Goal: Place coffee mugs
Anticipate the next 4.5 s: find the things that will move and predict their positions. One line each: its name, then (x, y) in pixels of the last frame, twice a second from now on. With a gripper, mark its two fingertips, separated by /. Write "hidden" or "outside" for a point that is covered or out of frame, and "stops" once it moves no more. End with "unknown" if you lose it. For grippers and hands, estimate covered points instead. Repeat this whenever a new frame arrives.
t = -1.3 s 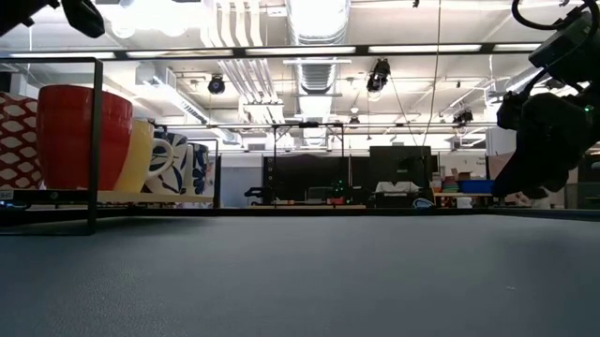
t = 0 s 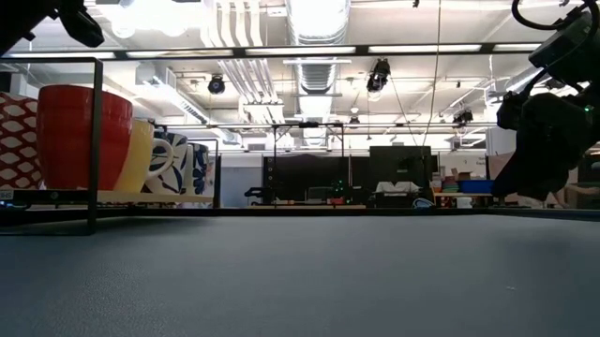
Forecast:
robot's left gripper: outside (123, 11)/(121, 2) (116, 10)/(115, 2) stops

